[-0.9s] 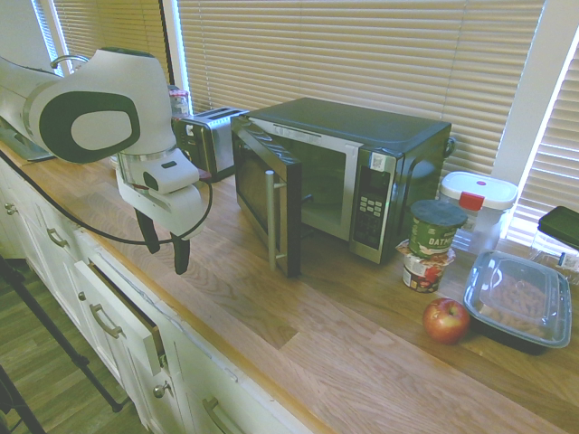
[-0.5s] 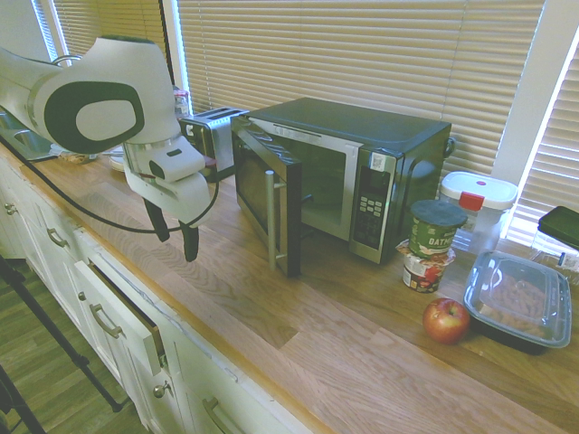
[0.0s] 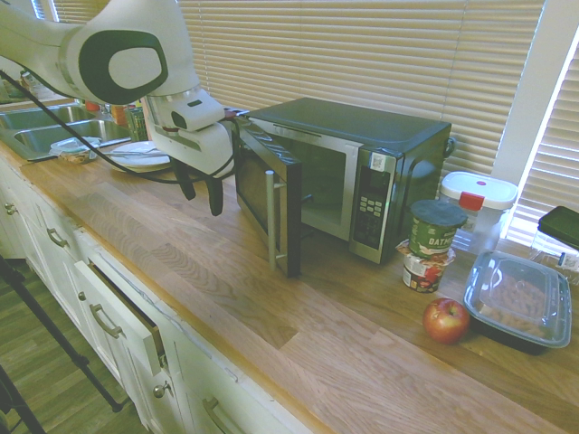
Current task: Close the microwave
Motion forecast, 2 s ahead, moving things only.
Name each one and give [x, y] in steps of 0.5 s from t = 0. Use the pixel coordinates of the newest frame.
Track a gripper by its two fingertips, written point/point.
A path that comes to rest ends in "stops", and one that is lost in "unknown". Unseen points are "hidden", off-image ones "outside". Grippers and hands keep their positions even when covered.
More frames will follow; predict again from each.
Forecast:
black microwave door: [265, 192] [265, 192] [274, 188] [284, 184] [292, 180]
gripper: [216, 208]/[193, 195] [259, 197]/[235, 185] [291, 182]/[268, 171] [306, 169]/[282, 160] [308, 170]/[284, 161]

